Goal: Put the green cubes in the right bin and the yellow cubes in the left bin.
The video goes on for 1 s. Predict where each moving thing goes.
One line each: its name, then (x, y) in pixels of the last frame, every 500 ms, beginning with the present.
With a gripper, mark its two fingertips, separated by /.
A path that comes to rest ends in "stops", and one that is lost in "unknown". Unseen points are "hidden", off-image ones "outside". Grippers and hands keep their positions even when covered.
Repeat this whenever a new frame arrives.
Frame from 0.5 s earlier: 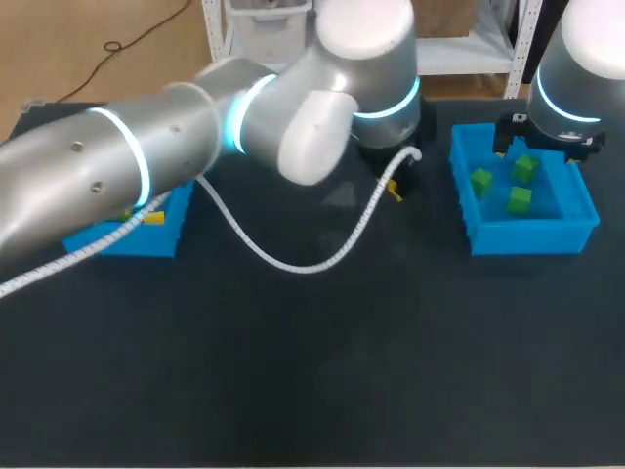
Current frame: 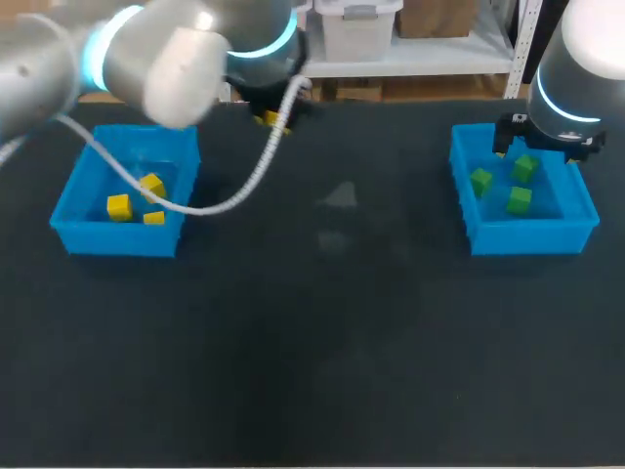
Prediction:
yellow cube: (273, 119) (144, 125) (136, 215)
left gripper: (258, 121)/(288, 133) (127, 134)/(160, 138) (81, 164)/(147, 162)

